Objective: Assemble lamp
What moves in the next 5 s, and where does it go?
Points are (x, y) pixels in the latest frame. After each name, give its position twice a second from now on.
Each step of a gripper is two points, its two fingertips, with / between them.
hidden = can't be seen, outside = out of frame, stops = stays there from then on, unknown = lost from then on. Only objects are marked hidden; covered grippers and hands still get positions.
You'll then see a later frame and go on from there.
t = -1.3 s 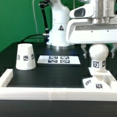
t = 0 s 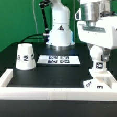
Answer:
gripper: (95, 56)/(104, 60) (93, 56)/(108, 59) (90, 57)/(112, 57) (89, 58)/(112, 57) (91, 59)/(109, 56) (94, 58)/(106, 54) (95, 58)/(106, 55) (94, 58)/(107, 55) (89, 57)/(108, 56) (88, 56)/(107, 56) (92, 55)/(107, 57)

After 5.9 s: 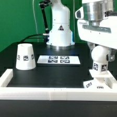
gripper: (95, 54)/(108, 59) (93, 56)/(114, 57) (90, 58)/(113, 56) (92, 59)/(111, 56) (97, 60)/(107, 56) (99, 61)/(105, 56) (98, 60)/(106, 57) (92, 59)/(109, 58) (90, 58)/(109, 58) (90, 57)/(108, 59) (93, 55)/(106, 60)

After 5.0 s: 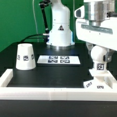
white lamp bulb: (100, 58) (100, 59) (101, 59) (101, 59) (101, 59) (101, 59) (100, 58) (99, 57) (96, 57) (95, 57) (95, 57)
white lamp base: (99, 83) (98, 83) (98, 83) (99, 84) (99, 84) (98, 83) (96, 82) (95, 81) (94, 81) stops
gripper: (93, 55)/(106, 60) (93, 55)/(109, 60) (93, 56)/(115, 58) (90, 57)/(112, 55) (91, 58)/(109, 55) (94, 59)/(107, 55) (93, 59)/(106, 56) (90, 57)/(107, 55) (87, 54)/(108, 52) (77, 36)/(97, 34) (66, 34)/(85, 33)

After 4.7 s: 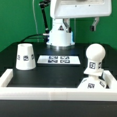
white lamp shade: (26, 57) (26, 57) (26, 57) (26, 57) (26, 57) (26, 57) (26, 57) (26, 57) (26, 57) (27, 56) (35, 52)
gripper: (71, 32)/(90, 31) (66, 34)/(85, 33) (61, 36)/(79, 35) (42, 37)/(59, 36) (37, 38)/(53, 36) (29, 39)/(45, 37) (26, 43)/(42, 41) (26, 47)/(41, 46) (29, 48)/(39, 47) (34, 48)/(35, 47) (41, 44)/(42, 43)

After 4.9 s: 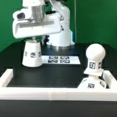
white lamp base: (93, 82) (93, 82) (93, 82) (93, 82) (93, 82) (93, 82) (93, 82) (92, 81) (91, 81) (88, 81) (85, 80)
white lamp shade: (33, 54) (46, 46) (48, 41) (52, 40) (65, 34) (75, 29) (84, 25) (88, 32) (91, 42) (89, 51) (87, 58)
gripper: (38, 46)/(39, 46) (53, 35)/(54, 35) (56, 30)/(57, 29) (60, 30)/(61, 29) (77, 19)/(78, 19) (78, 20)/(79, 20) (91, 11)/(92, 11) (101, 17)/(103, 16) (102, 29)/(103, 28) (98, 38)/(100, 38) (91, 41)/(98, 40)

